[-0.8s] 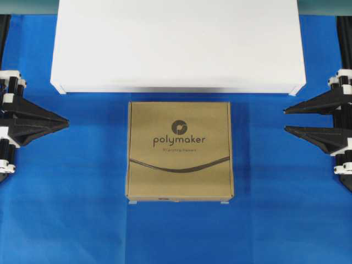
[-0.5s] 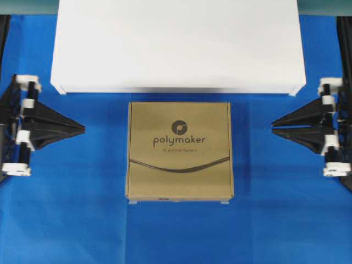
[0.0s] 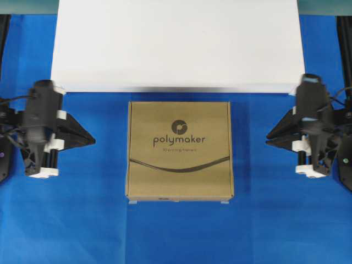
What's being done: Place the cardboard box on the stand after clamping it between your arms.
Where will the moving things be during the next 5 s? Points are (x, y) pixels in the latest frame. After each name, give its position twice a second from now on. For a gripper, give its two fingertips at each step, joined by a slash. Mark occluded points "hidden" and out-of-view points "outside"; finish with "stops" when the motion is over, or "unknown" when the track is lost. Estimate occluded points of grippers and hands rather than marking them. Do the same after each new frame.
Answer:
brown cardboard box: (180, 151) (180, 151) (180, 151) (180, 151) (179, 151) (179, 151) (177, 148) (178, 135) (181, 122) (183, 108) (186, 93)
robot's left gripper: (97, 138)/(96, 142) (93, 142)/(93, 146) (106, 129)/(104, 165) (122, 132)/(120, 167) (136, 133)/(134, 167) (138, 133)/(136, 168) (137, 130)/(136, 165) (133, 109)/(132, 150) (130, 98)/(130, 142) (132, 90)/(132, 133) (143, 68)/(143, 108)
robot's right gripper: (264, 138)/(264, 137) (264, 149)/(264, 142) (250, 163)/(252, 128) (236, 164)/(238, 131) (221, 163)/(223, 130) (220, 162)/(222, 130) (220, 161)/(222, 127) (227, 150)/(229, 113) (231, 142)/(233, 101) (233, 133)/(234, 93) (235, 109)/(237, 70)

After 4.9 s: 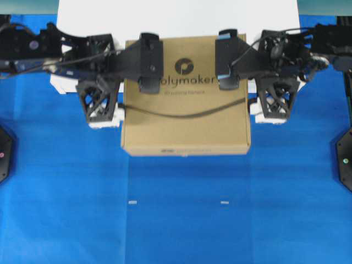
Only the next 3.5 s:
brown cardboard box: (185, 96) (187, 72) (188, 48) (185, 38) (181, 29) (180, 29) (180, 31) (180, 32)
robot's left gripper: (142, 74)/(142, 114) (148, 34)/(151, 74) (146, 9)/(151, 48) (141, 2)/(145, 39) outside/(144, 34) outside/(144, 33) (138, 3)/(143, 37) (132, 3)/(139, 38)
robot's right gripper: (235, 112)/(236, 73) (238, 86)/(240, 50) (233, 71)/(237, 37) (227, 51)/(230, 17) (224, 38)/(226, 4) (222, 43)/(224, 11) (221, 45)/(223, 13) (227, 44)/(230, 13)

